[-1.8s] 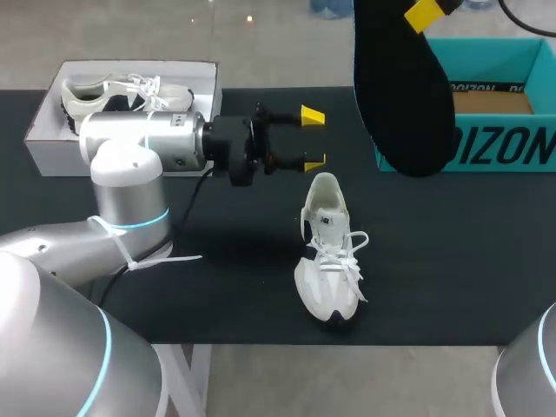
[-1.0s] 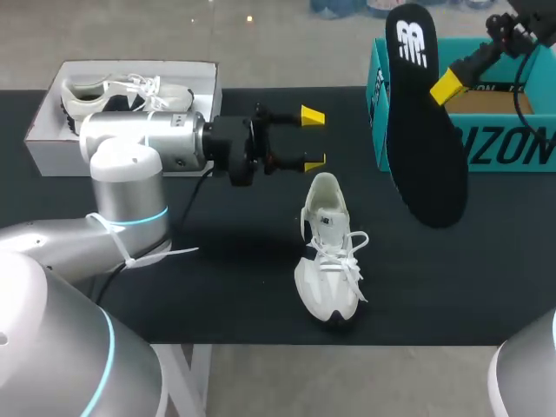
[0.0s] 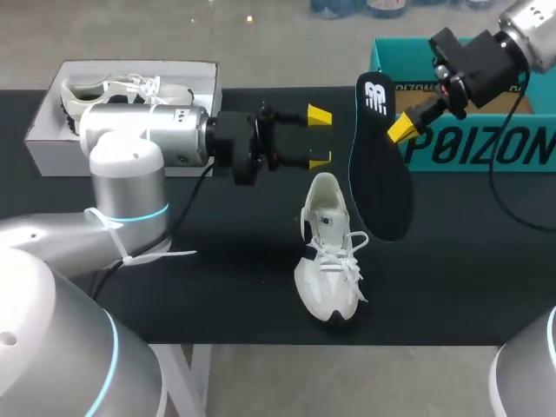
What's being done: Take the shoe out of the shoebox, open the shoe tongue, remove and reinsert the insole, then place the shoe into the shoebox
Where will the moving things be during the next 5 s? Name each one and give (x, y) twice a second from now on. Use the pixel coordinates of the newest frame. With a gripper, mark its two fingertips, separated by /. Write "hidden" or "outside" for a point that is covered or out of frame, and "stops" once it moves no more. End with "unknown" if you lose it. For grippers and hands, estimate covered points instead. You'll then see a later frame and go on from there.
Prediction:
black and blue insole: (380, 158) (356, 159) (342, 156) (336, 154) (334, 154) (334, 157) (328, 161) (319, 161) (322, 161) stops
robot's left gripper: (331, 121)/(330, 155) (331, 125)/(329, 159) (329, 130)/(326, 163) (328, 138)/(326, 157) (326, 148)/(326, 149) (326, 149)/(326, 151) (319, 150)/(319, 152) (311, 148)/(311, 150) (314, 149)/(314, 150) stops
robot's right gripper: (392, 139)/(392, 139) (366, 140)/(366, 140) (351, 136)/(351, 136) (344, 133)/(345, 134) (338, 134)/(338, 134) (340, 134)/(343, 136) (366, 115)/(382, 128) (418, 96)/(440, 92) (424, 93)/(463, 71) (420, 89)/(462, 65) (420, 89)/(461, 65)

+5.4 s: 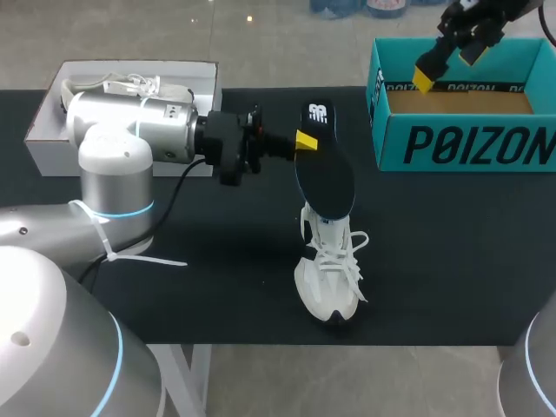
black and blue insole: (324, 160) (324, 159) (324, 159) (320, 139) (317, 124) (316, 117) (316, 118) (315, 117) (311, 113) stops
robot's left gripper: (316, 147)/(316, 149) (316, 147)/(316, 149) (316, 145)/(315, 146) (316, 135)/(315, 138) (309, 129)/(309, 131) (308, 125)/(309, 127) (308, 125)/(308, 127) (312, 127)/(312, 128) (308, 122)/(308, 123) (304, 121)/(304, 121) (304, 118)/(304, 118)

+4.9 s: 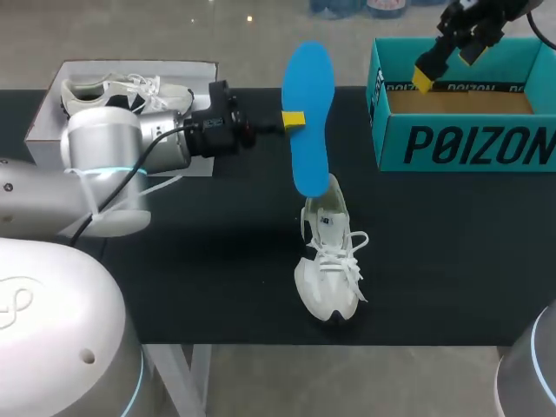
black and blue insole: (308, 117) (311, 113) (314, 111) (314, 111) (314, 111) (314, 112) (314, 112) (313, 107) (318, 106) (320, 107) (323, 109)
robot's left gripper: (304, 119)/(304, 119) (308, 113)/(308, 113) (310, 113)/(310, 112) (310, 113)/(310, 112) (310, 113)/(310, 112) (310, 113)/(310, 112) (310, 114)/(310, 113) (307, 116)/(307, 117) (312, 117)/(312, 118) (312, 118)/(312, 119) (315, 121)/(315, 123)
robot's right gripper: (420, 89)/(461, 65) (420, 89)/(461, 65) (431, 85)/(478, 64) (418, 78)/(468, 57) (394, 73)/(444, 48) stops

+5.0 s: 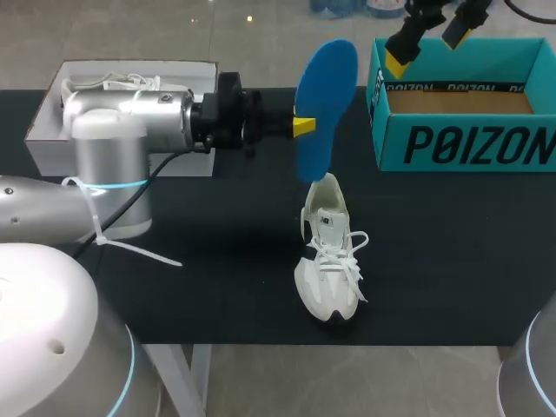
black and blue insole: (323, 109) (324, 137) (322, 137) (319, 137) (318, 141) (318, 148) (317, 148) (314, 143) (311, 138) (308, 135) (308, 135)
robot's left gripper: (315, 121)/(315, 123) (316, 143)/(315, 145) (319, 141)/(318, 144) (317, 136)/(317, 139) (304, 140)/(304, 143) (305, 138)/(304, 140) (305, 136)/(304, 138) (303, 141)/(303, 142) (306, 134)/(306, 135) (300, 126)/(300, 127) (300, 126)/(299, 127)

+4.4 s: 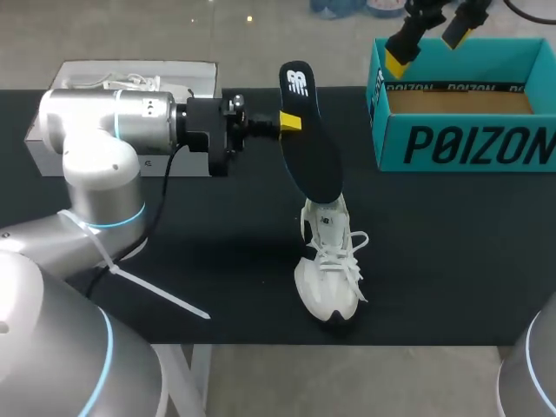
robot's right gripper: (394, 74)/(444, 48) (394, 74)/(444, 48) (394, 74)/(444, 48) (399, 82)/(439, 72) (394, 104)/(417, 105) (373, 113)/(384, 116) (360, 119)/(369, 124) (335, 125)/(344, 129) (311, 128)/(320, 133) (318, 132)/(322, 135) (315, 136)/(317, 137)

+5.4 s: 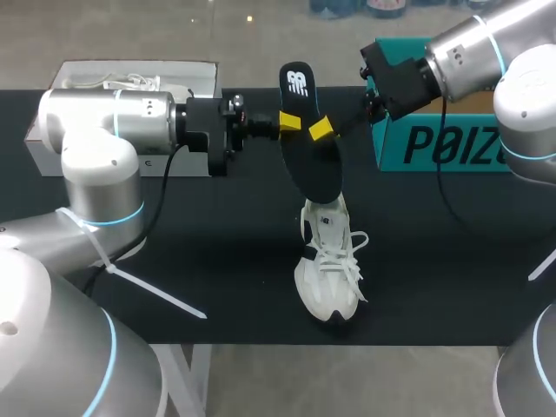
robot's left gripper: (300, 126)/(300, 127) (300, 126)/(300, 127) (300, 124)/(299, 129) (296, 107)/(291, 137) (271, 124)/(270, 167) (266, 126)/(266, 170) (267, 126)/(266, 170) (263, 130)/(260, 176) (245, 150)/(230, 200) (225, 161)/(208, 212) (210, 163)/(192, 211)

